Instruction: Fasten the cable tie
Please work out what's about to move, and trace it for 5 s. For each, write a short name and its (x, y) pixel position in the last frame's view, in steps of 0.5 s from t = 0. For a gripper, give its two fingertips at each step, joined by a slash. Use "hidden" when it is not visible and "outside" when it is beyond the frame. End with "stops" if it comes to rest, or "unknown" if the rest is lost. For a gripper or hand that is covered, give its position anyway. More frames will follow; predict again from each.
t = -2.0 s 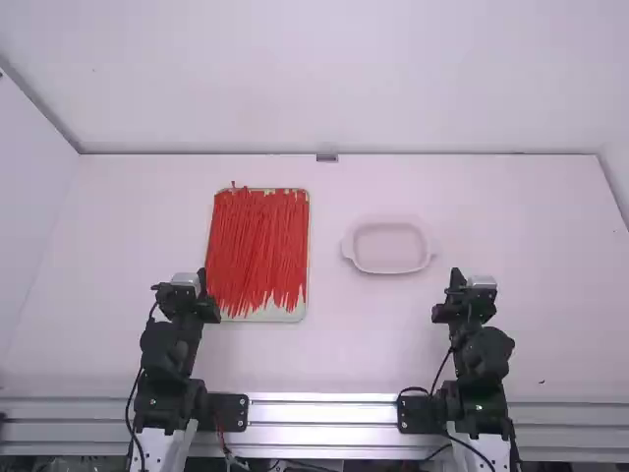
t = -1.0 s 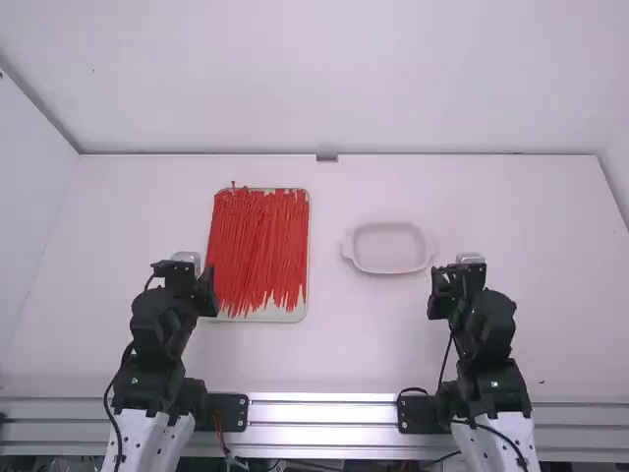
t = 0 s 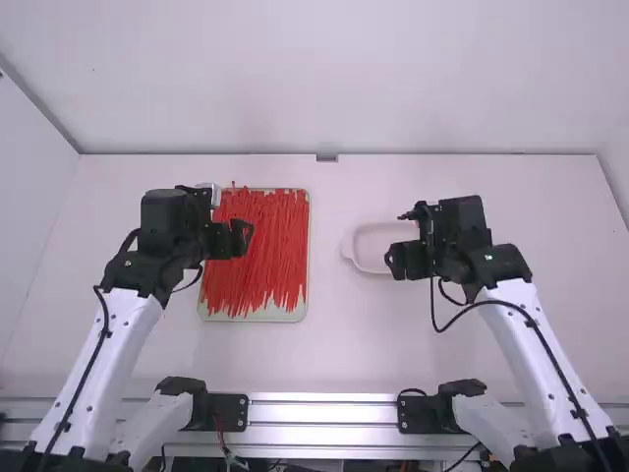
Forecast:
robot's left gripper: (220, 230)/(253, 229) (218, 239)/(257, 239) (216, 234)/(256, 233) (223, 199)/(261, 198) (230, 198)/(265, 195) (245, 200)/(257, 199) (246, 200)/(257, 198) (248, 213)/(258, 213) stops
robot's right gripper: (384, 258)/(419, 252) (362, 268)/(402, 260) (375, 261)/(415, 256) (363, 260)/(402, 251) (367, 258)/(406, 251) stops

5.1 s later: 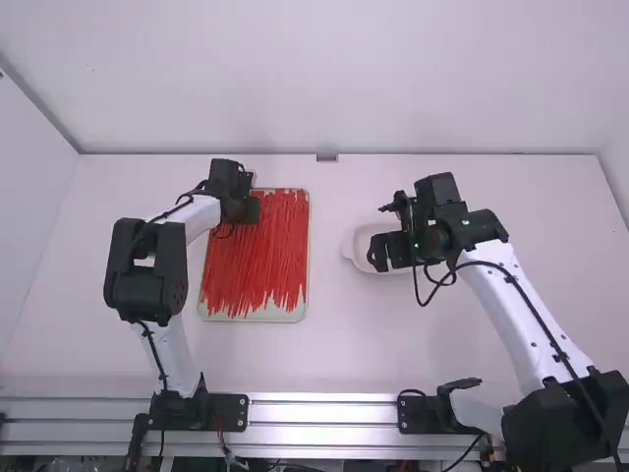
red cable tie: (239, 250) (239, 250) (239, 250) (242, 250) (242, 247) (241, 240) (235, 229) (233, 224) (241, 240) (257, 251) (296, 240)
robot's left gripper: (250, 212)/(258, 212) (254, 218)/(260, 219) (256, 219)/(262, 219) (259, 220)/(263, 220) (257, 220)/(258, 220) (256, 202)/(257, 202) (247, 184)/(248, 184) (225, 156)/(227, 156) (223, 190)/(225, 190) (253, 188)/(254, 188) (293, 174)/(294, 174)
robot's right gripper: (368, 256)/(407, 250) (368, 256)/(407, 250) (368, 254)/(406, 248) (368, 254)/(406, 248) (368, 254)/(406, 248) (368, 254)/(407, 248) (368, 254)/(407, 248) (368, 253)/(406, 247) (356, 253)/(392, 245) (329, 241)/(359, 227) (308, 226)/(337, 209)

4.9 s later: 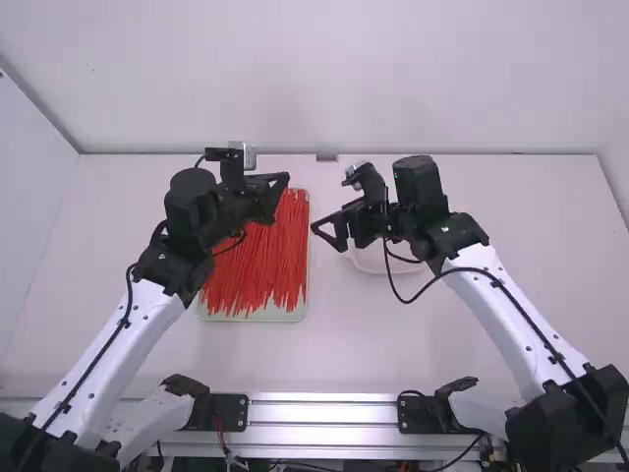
red cable tie: (293, 241) (311, 234) (317, 234) (338, 216) (358, 197) (355, 196) (348, 197) (340, 199) (330, 202) (319, 206) (321, 213)
robot's left gripper: (286, 176)/(288, 176) (300, 169)/(301, 169) (301, 168)/(303, 168) (284, 159)/(311, 165) (292, 116)/(309, 157) (347, 142)/(343, 171) (354, 152)/(351, 167) (351, 153)/(351, 153) (326, 136)/(326, 136) (317, 143)/(317, 143) (319, 150)/(319, 150)
robot's right gripper: (312, 227)/(341, 210) (299, 223)/(318, 210) (307, 217)/(307, 217) (329, 204)/(329, 204) (356, 186)/(356, 186) (343, 195)/(343, 195) (336, 196)/(336, 196) (335, 209)/(337, 184) (338, 228)/(342, 187) (345, 232)/(351, 185) (338, 249)/(334, 191)

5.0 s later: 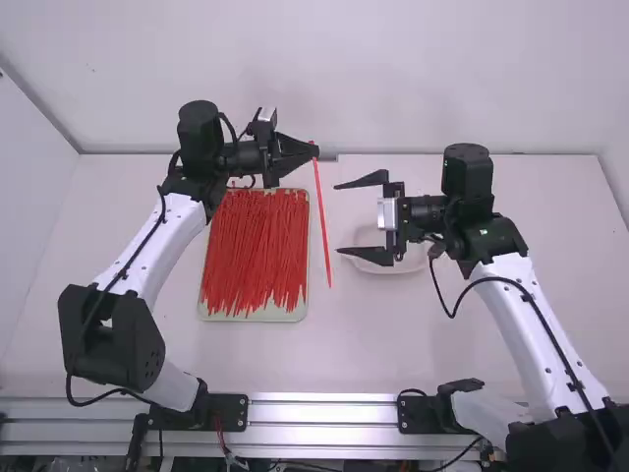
red cable tie: (321, 213) (322, 215) (327, 214) (328, 212) (325, 211) (325, 207) (324, 200) (322, 191) (320, 164) stops
robot's left gripper: (319, 150)/(319, 150) (319, 152)/(319, 152) (327, 152)/(327, 152) (326, 151)/(326, 151) (321, 150)/(321, 150) (322, 151)/(322, 151) (321, 165)/(321, 165) (322, 161)/(322, 161) (322, 144)/(322, 144) (322, 139)/(322, 139) (323, 138)/(323, 138)
robot's right gripper: (338, 249)/(334, 191) (335, 248)/(329, 202) (327, 252)/(323, 225) (325, 245)/(325, 238) (326, 244)/(326, 244) (328, 244)/(328, 244) (329, 231)/(329, 231) (324, 219)/(324, 219) (321, 173)/(321, 173) (320, 182)/(320, 182) (320, 186)/(320, 186)

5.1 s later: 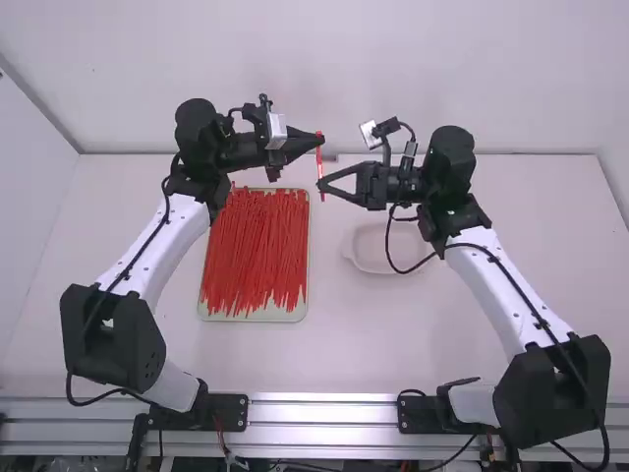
red cable tie: (320, 167) (318, 168) (317, 169) (317, 169) (318, 170) (319, 173) (324, 175) (326, 174) (326, 176) (332, 182) (340, 189)
robot's left gripper: (323, 138)/(323, 138) (320, 144)/(320, 144) (320, 144)/(320, 144) (322, 145)/(322, 145) (323, 148)/(323, 148) (326, 158)/(326, 158) (335, 163)/(335, 163) (335, 164)/(335, 164) (335, 165)/(335, 165) (337, 178)/(337, 178) (350, 177)/(350, 177)
robot's right gripper: (319, 185)/(319, 185) (319, 179)/(319, 179) (316, 179)/(316, 179) (316, 179)/(316, 179) (318, 175)/(318, 175) (317, 167)/(317, 167) (324, 164)/(324, 164) (327, 164)/(327, 164) (330, 166)/(330, 165) (352, 152)/(353, 151) (343, 155)/(343, 154)

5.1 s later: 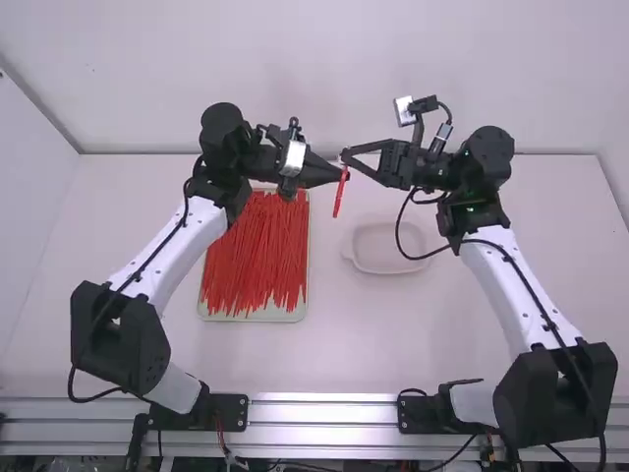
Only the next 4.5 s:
red cable tie: (341, 190) (349, 180) (357, 171) (355, 175) (344, 183) (338, 190) (338, 196) (341, 196) (344, 196) (346, 200)
robot's left gripper: (348, 176)/(348, 176) (347, 175)/(347, 175) (346, 189)/(346, 189) (339, 194)/(339, 194) (326, 162)/(320, 190) (338, 165)/(334, 185) (342, 179)/(342, 179) (347, 180)/(347, 180) (347, 192)/(347, 192) (343, 222)/(343, 222)
robot's right gripper: (343, 155)/(343, 154) (343, 155)/(343, 155) (361, 141)/(361, 141) (358, 144)/(358, 144) (347, 153)/(347, 153) (334, 160)/(334, 160) (334, 157)/(334, 157) (340, 157)/(340, 157) (347, 154)/(347, 154) (359, 151)/(359, 151)

